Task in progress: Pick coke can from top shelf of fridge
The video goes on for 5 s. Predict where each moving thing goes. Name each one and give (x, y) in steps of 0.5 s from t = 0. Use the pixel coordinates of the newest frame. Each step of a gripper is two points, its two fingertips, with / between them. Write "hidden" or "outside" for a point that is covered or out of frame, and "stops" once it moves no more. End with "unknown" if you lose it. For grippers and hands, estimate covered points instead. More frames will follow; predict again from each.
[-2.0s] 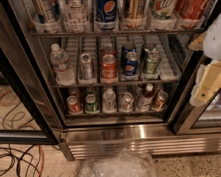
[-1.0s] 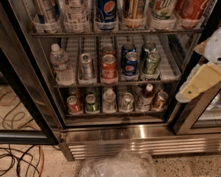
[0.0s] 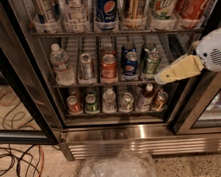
robot gripper: (157, 79)/(193, 45) (157, 77)/(194, 44) (157, 69)/(200, 40) (152, 60)/(196, 35) (152, 57)/(189, 39) (159, 46)/(179, 37) (161, 38)/(180, 30) (159, 33)/(179, 25) (158, 31)/(182, 23) (163, 29)/(190, 20) (167, 28)/(195, 19)

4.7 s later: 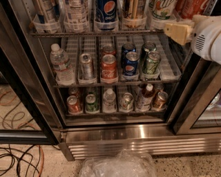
robot gripper: (165, 29)/(192, 19) (168, 28)/(197, 19) (172, 27)/(201, 19) (174, 27)/(205, 20) (171, 22)/(203, 16) (170, 16)/(201, 10) (174, 13)/(206, 7) (176, 10)/(208, 4) (175, 7)/(207, 3) (177, 6)/(208, 1) (179, 5)/(210, 1)

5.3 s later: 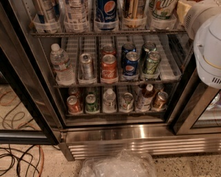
red coke can: (195, 7) (195, 6) (194, 6) (194, 5) (193, 5) (193, 3) (194, 0) (192, 6) (191, 10) (190, 13) (185, 20)
robot gripper: (177, 5)/(208, 0) (178, 4)/(207, 0) (180, 2)/(205, 0) (181, 3)/(204, 0) (181, 3)/(202, 0) (181, 2)/(202, 0) (184, 0)/(205, 0) (180, 2)/(203, 1) (177, 8)/(201, 3) (176, 11)/(201, 7) (170, 19)/(197, 14)

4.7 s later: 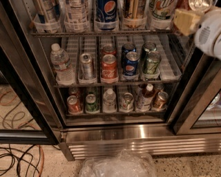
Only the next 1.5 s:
red coke can: (191, 17) (183, 22) (165, 36) (150, 49)
robot gripper: (175, 16)/(202, 11) (168, 21)/(195, 16) (151, 36)/(178, 30) (136, 49)/(163, 43)

